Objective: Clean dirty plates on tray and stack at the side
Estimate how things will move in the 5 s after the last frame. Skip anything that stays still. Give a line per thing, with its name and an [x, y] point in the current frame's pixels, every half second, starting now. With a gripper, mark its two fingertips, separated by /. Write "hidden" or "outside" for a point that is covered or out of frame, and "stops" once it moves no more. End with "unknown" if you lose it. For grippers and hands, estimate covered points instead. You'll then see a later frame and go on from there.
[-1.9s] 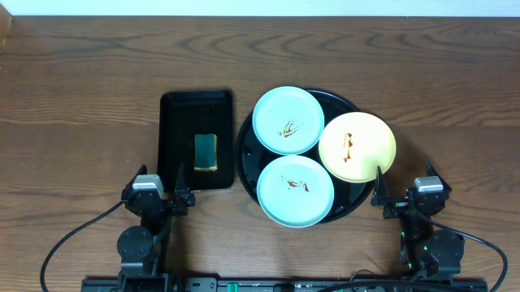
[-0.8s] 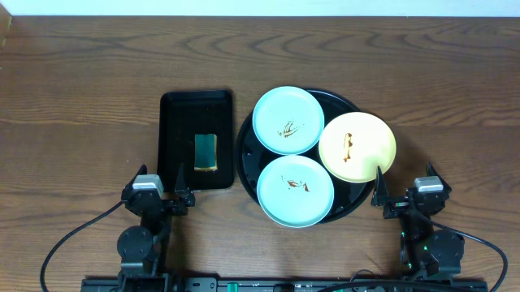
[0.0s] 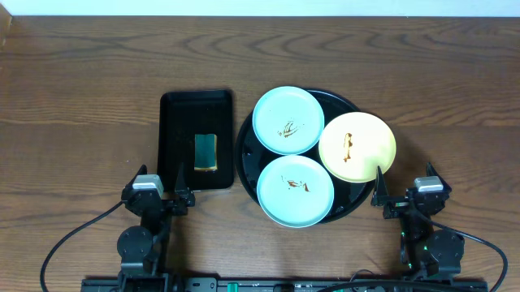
robot's left gripper: [146, 168]/[182, 165] [146, 168]/[182, 165] [146, 168]/[182, 165] [146, 168]/[182, 165] [146, 168]/[182, 165] [146, 168]/[182, 165] [146, 168]/[181, 165] [150, 172]/[183, 168] [147, 161]/[182, 154] [145, 152]/[181, 144] [166, 146]/[198, 140]
robot's right gripper: [379, 168]/[425, 164] [379, 168]/[425, 164] [379, 168]/[425, 164] [379, 168]/[425, 164] [379, 165]/[426, 161] [380, 165]/[424, 164] [380, 162]/[425, 162] [371, 156]/[415, 151] [375, 153]/[417, 155] [374, 147]/[416, 151] [377, 146]/[419, 151]

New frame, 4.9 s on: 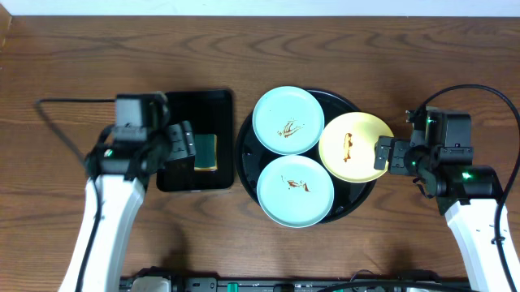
green and yellow sponge: [206, 152] [206, 152] [206, 152] [206, 153] [208, 154] [209, 154] [207, 152] [210, 137] [204, 138] [198, 139] [193, 140]
robot's left gripper: [157, 143]/[190, 136] [181, 150]/[209, 146] [191, 155]/[214, 151] [198, 154]/[216, 152] [204, 155]/[212, 155] [207, 155]/[209, 155] [204, 152]/[206, 152] [207, 137]/[208, 137] [202, 146]/[203, 146] [197, 147]/[198, 146] [190, 141]/[191, 140]

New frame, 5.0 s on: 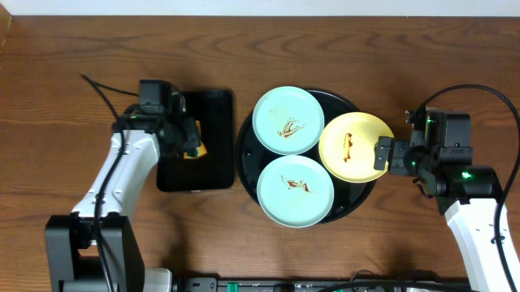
green and yellow sponge: [193, 140] [192, 148] [190, 148] [189, 149] [191, 149] [204, 133] [263, 112] [304, 115] [327, 142] [346, 142] [358, 151]
robot's left gripper: [190, 141]/[191, 140] [188, 148]/[189, 148] [186, 147]/[187, 147] [185, 149]/[187, 149] [187, 149]/[188, 149] [202, 133]/[203, 133] [258, 111]/[260, 112] [301, 117]/[302, 117] [325, 148]/[326, 148] [341, 135]/[342, 136] [357, 151]/[358, 151]
robot's right gripper: [377, 147]/[419, 151] [380, 146]/[422, 151] [391, 145]/[417, 151] [383, 149]/[400, 153] [389, 152]/[389, 152] stops

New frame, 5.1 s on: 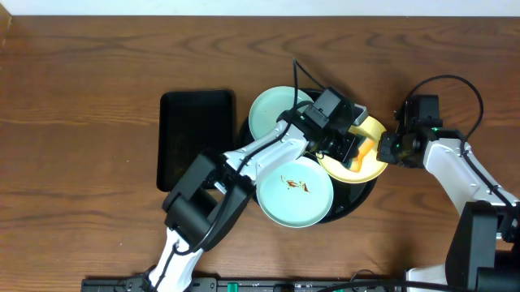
green and yellow sponge: [360, 153] [356, 152] [341, 140] [307, 132] [286, 127] [335, 129] [341, 137] [335, 134] [330, 131] [313, 129] [300, 130]
yellow plate: [353, 148] [354, 148] [353, 148] [352, 147] [352, 147] [350, 148] [350, 148] [350, 148] [348, 147] [349, 148] [354, 161]
robot's left gripper: [357, 152]/[358, 153] [351, 150]/[352, 151] [337, 139]/[338, 139] [312, 130]/[313, 130] [287, 123]/[288, 124] [330, 126]/[331, 127] [336, 135]/[337, 136] [327, 131]/[329, 132] [320, 124]/[322, 124] [303, 123]/[304, 123] [292, 126]/[293, 126]
robot's right gripper: [389, 153]/[389, 153] [389, 154]/[389, 154] [389, 155]/[389, 155] [388, 152]/[388, 152] [386, 149]/[392, 150] [386, 152]/[386, 152] [386, 153]/[386, 153] [386, 153]/[386, 153] [384, 154]/[384, 154] [386, 152]/[386, 152] [392, 166]/[392, 166]

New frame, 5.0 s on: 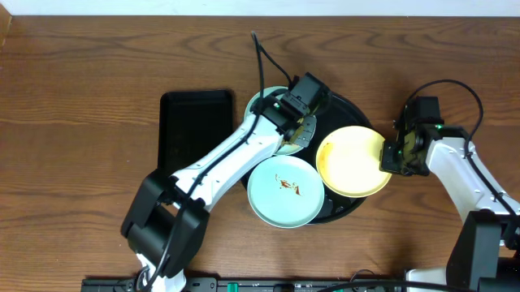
green and yellow sponge: [300, 130] [300, 130] [300, 130] [292, 130] [276, 126] [259, 121] [249, 119] stops
yellow plate: [354, 161] [361, 151] [364, 156] [367, 152] [368, 129] [368, 103] [380, 93] [409, 109] [438, 124] [438, 131] [437, 132]
robot's left gripper: [292, 126]/[293, 126] [291, 126]/[292, 126] [291, 126]/[292, 127] [287, 127]/[288, 128] [251, 120]/[253, 120] [244, 117]/[245, 117] stops
robot's right gripper: [392, 166]/[392, 166] [399, 153]/[399, 153] [402, 160]/[402, 160] [405, 150]/[405, 150] [405, 111]/[405, 111] [398, 97]/[398, 97] [392, 91]/[392, 91] [440, 109]/[440, 109] [482, 140]/[482, 140] [470, 145]/[478, 151] [401, 96]/[420, 101]

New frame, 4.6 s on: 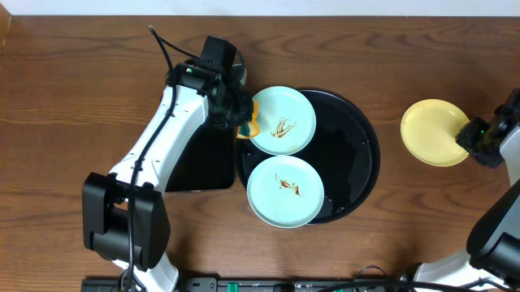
green and yellow sponge: [249, 120] [252, 121] [255, 122] [279, 120] [293, 133] [301, 140] [290, 138] [274, 134] [259, 127] [243, 123] [220, 119]
light blue plate: [280, 121] [281, 120] [282, 119] [284, 126] [288, 132] [290, 133] [290, 133] [291, 132] [291, 132] [311, 109] [316, 114]
light blue plate: [286, 191] [286, 191] [286, 191] [293, 197] [303, 201] stops
robot's left gripper: [245, 119]/[246, 119] [244, 119]/[246, 119] [245, 120]/[247, 120] [276, 119]/[278, 119] [293, 133]/[295, 133] [301, 137]/[302, 138] [303, 141]/[304, 142] [276, 135]/[277, 135] [256, 121]/[257, 121] [238, 119]/[239, 119] [215, 115]/[217, 115]
robot's right gripper: [464, 140]/[475, 149] [373, 95]/[393, 96] [316, 114]/[326, 113] [318, 123]/[318, 123] [321, 126]/[321, 126] [322, 127]/[322, 127] [323, 128]/[323, 128] [323, 128]/[323, 128] [325, 125]/[325, 125] [347, 92]/[347, 92] [342, 87]/[342, 87]

